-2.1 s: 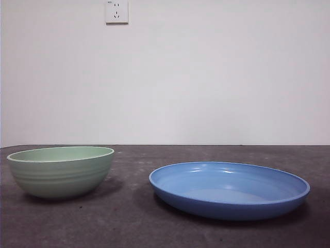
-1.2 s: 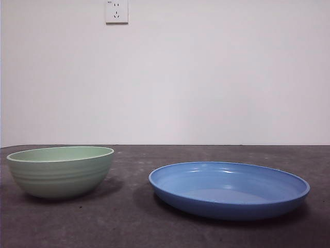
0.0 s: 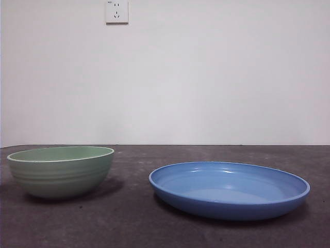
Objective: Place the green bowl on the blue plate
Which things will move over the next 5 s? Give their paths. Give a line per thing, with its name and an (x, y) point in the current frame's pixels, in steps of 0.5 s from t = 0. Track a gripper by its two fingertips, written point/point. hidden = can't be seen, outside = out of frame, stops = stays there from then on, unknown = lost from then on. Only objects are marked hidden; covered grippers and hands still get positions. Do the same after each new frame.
green bowl: (60, 172) (60, 172) (60, 172) (60, 172) (60, 172) (60, 172) (60, 172) (60, 172) (65, 163) (114, 145) (192, 127)
left gripper: outside outside outside (30, 9)/(0, 37) (35, 41)/(0, 64) (48, 94)/(0, 109) (56, 148)/(2, 162) (45, 165)/(12, 170) (35, 157)/(27, 158) (81, 140)/(74, 142) (155, 125)/(150, 127)

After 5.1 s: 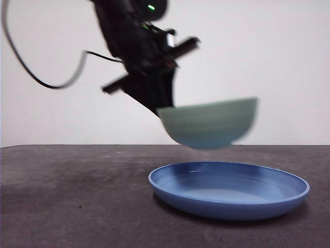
green bowl: (208, 123) (220, 170) (225, 172) stops
left gripper: (170, 122)/(165, 123) (182, 162)/(176, 163) (198, 155)/(170, 159) outside outside outside outside outside outside outside outside
right gripper: outside outside outside outside outside outside outside (294, 85)/(329, 104) (284, 140)/(320, 157) (280, 170)/(301, 178) (277, 183)/(287, 185)

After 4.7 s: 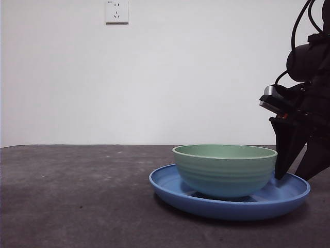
green bowl: (225, 172) (220, 171) (167, 156) (139, 164) (140, 169) stops
blue plate: (229, 191) (225, 190) (168, 175) (138, 184) (139, 188) stops
right gripper: (277, 179)/(294, 184) (276, 186)/(282, 185) (226, 170)/(232, 171) (199, 177)/(206, 176) (208, 161)/(226, 168) outside outside outside outside outside outside

